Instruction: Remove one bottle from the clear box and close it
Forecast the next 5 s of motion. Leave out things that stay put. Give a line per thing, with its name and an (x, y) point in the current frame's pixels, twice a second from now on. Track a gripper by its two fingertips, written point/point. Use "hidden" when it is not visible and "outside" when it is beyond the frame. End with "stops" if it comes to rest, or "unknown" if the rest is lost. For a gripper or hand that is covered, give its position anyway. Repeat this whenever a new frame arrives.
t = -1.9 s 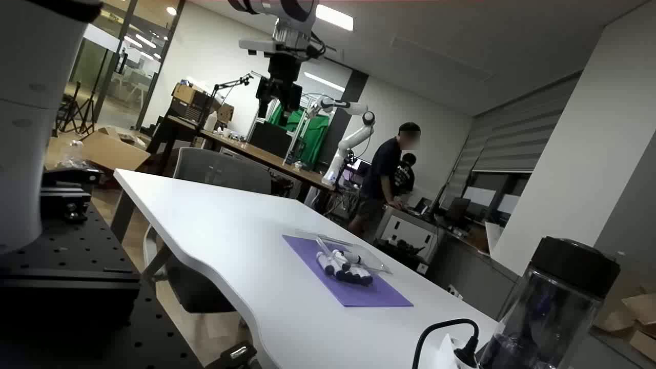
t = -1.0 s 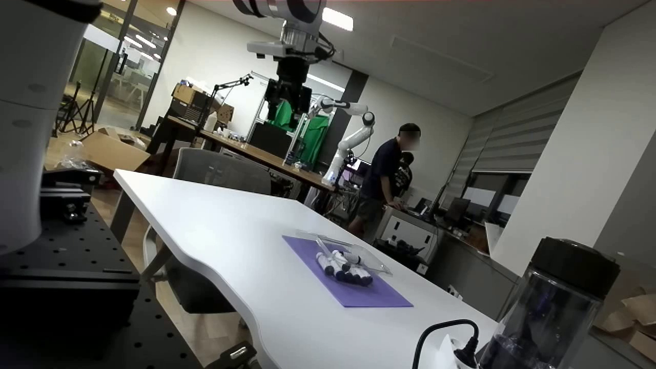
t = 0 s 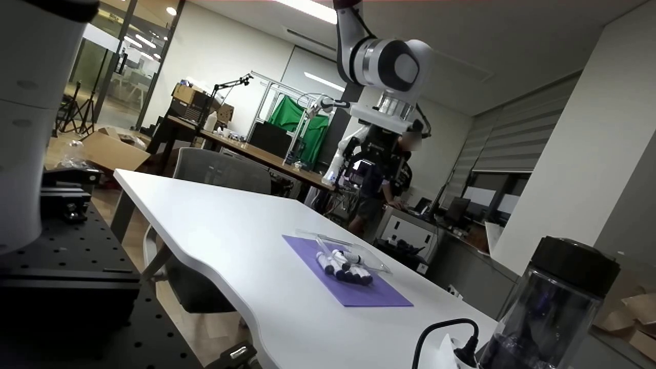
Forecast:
gripper: (377, 191)/(348, 177) (376, 196)/(346, 183) (381, 226)/(348, 214) (382, 232)/(350, 222) (380, 234)/(349, 225) (370, 256)/(340, 249) (364, 259)/(336, 256) (364, 260)/(336, 257) (360, 260)/(336, 257) (349, 262)/(339, 260) (349, 254)/(340, 252)

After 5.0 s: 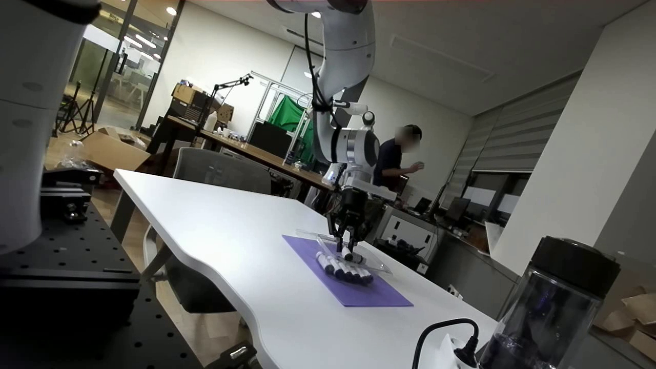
small white bottle with dark cap: (345, 252) (356, 218) (342, 192) (328, 190) (321, 187) (308, 183) (295, 183) (292, 186) hidden hidden hidden
gripper: (349, 254)/(340, 252) (361, 216)/(352, 214) (347, 193)/(339, 191) (326, 189)/(318, 187) (329, 188)/(321, 186) (311, 180)/(304, 179) (298, 178)/(292, 177) (298, 181)/(292, 179) (294, 185)/(287, 184) (295, 189)/(288, 187) (290, 195)/(284, 192)

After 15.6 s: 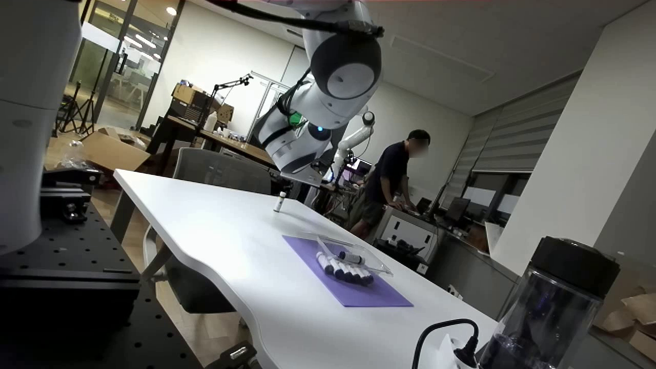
gripper: (308, 171)/(287, 164) (327, 160)/(305, 152) (329, 139)/(306, 131) (325, 129)/(302, 120) (327, 134)/(303, 125) (324, 157)/(300, 150) (312, 179)/(286, 172) (317, 197)/(292, 193) (316, 211)/(291, 209) (318, 218)/(293, 221) (320, 221)/(295, 227)

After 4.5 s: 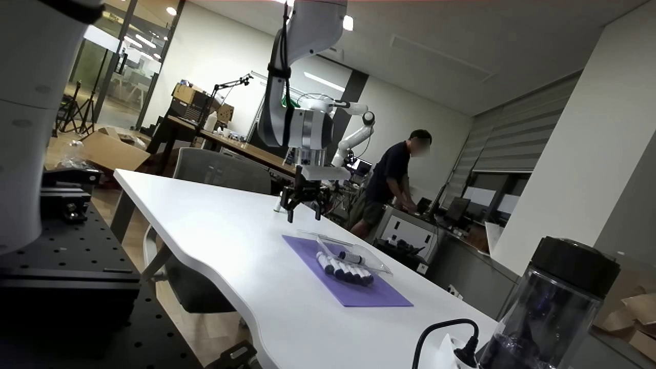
clear plastic box with hinged lid: (345, 257) (345, 257) (345, 257) (345, 257) (345, 257) (345, 257) (346, 256) (346, 255) (346, 253) (347, 247) (348, 239)
gripper: (317, 218)/(292, 221) (320, 220)/(296, 226) (316, 223)/(291, 228) (314, 225)/(290, 231) (313, 228)/(290, 235) (317, 223)/(296, 232) (320, 224)/(299, 236) (322, 216)/(304, 230) (324, 208)/(308, 224) (332, 202)/(316, 220) (345, 191)/(331, 210)

